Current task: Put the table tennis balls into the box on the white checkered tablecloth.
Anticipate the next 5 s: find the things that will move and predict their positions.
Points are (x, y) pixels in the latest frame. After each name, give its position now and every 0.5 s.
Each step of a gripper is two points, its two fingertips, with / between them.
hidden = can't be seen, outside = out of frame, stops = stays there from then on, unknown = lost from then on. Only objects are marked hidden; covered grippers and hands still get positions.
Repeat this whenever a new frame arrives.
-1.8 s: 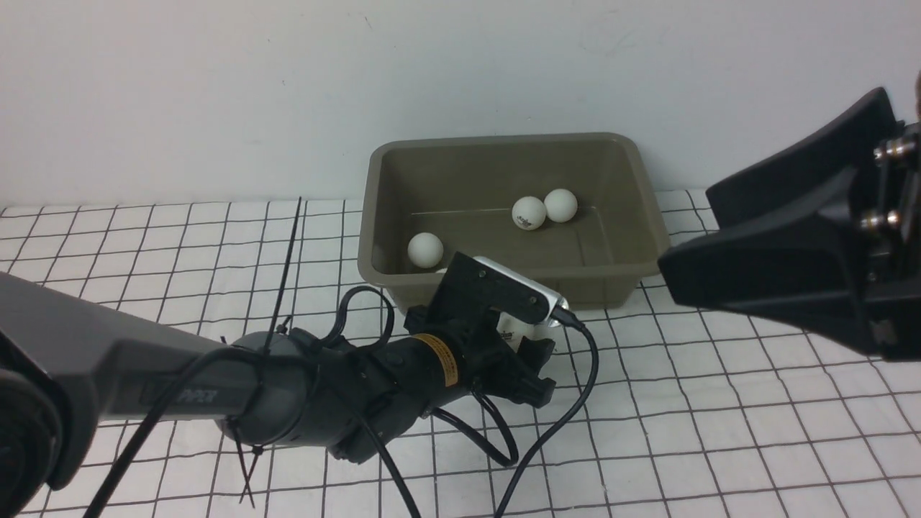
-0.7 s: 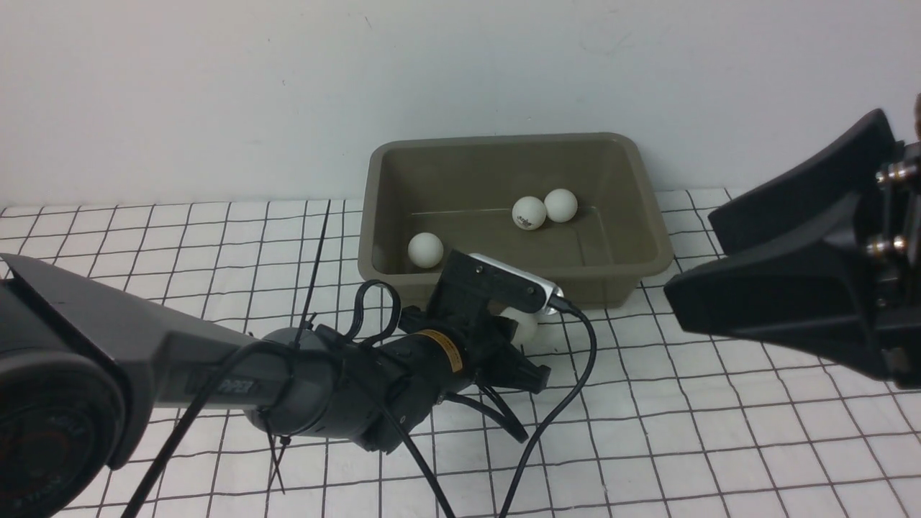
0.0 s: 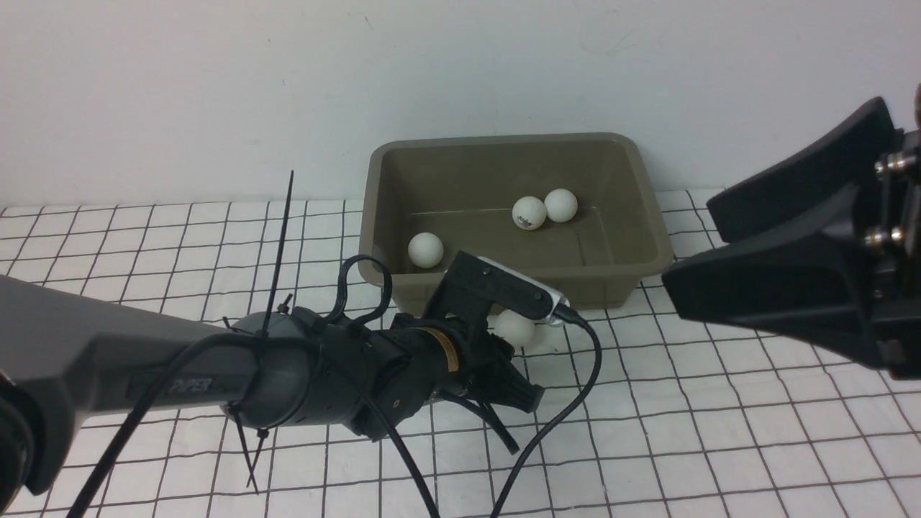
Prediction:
white table tennis ball: (514, 327) (514, 327) (514, 327) (514, 327) (521, 327) (527, 328) (534, 313) (541, 268) (487, 227) (474, 219) (489, 218)
robot's left gripper: (512, 349)/(516, 350) (489, 348)/(539, 371) (496, 336)/(548, 349) (499, 337)/(551, 347) (515, 332)/(565, 345) (522, 340)/(556, 349) (527, 334)/(558, 343) (575, 305)/(610, 323) (451, 220)/(482, 230) (452, 200)/(492, 216) (356, 84)/(408, 115)
robot's right gripper: (684, 288)/(716, 228) (682, 279)/(715, 218) (681, 277)/(713, 216) (681, 277)/(713, 216) (678, 277)/(711, 216) (681, 289)/(712, 227) (682, 292)/(712, 229) (681, 291)/(711, 228) (680, 293)/(711, 230) (680, 293)/(711, 230) outside

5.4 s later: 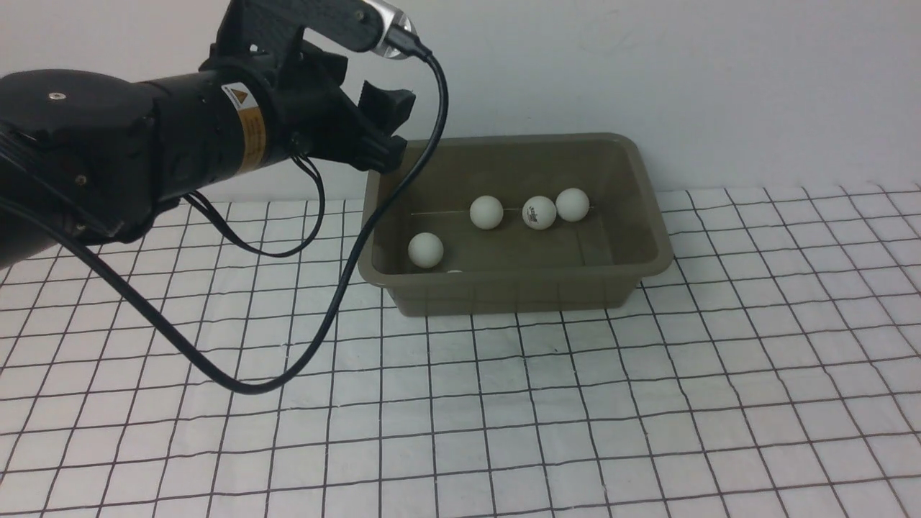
white table tennis ball: (486, 211) (472, 214) (466, 213) (475, 214) stops
robot's left gripper: (348, 74)/(402, 103) (354, 77)/(408, 106) (356, 78)/(410, 107) (362, 81)/(415, 110) (362, 81)/(415, 110) (362, 81)/(415, 110) (381, 89)/(433, 119) outside/(409, 22) outside/(7, 11) (18, 426)/(99, 441) outside/(11, 500)
robot's right gripper: outside (912, 434)/outside (867, 496)/outside (866, 505)/outside (897, 483)/outside outside stops

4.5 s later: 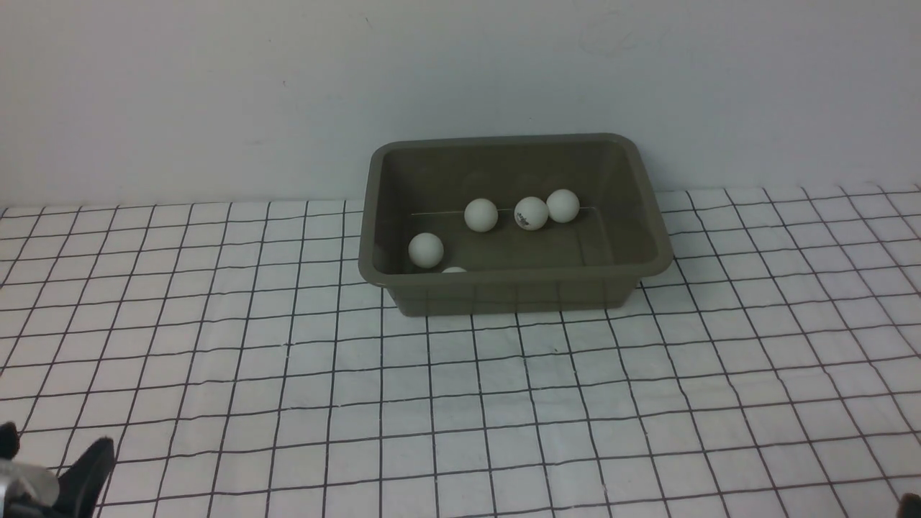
robot's left gripper: (17, 437)/(98, 450) outside/(7, 504) outside outside outside stops

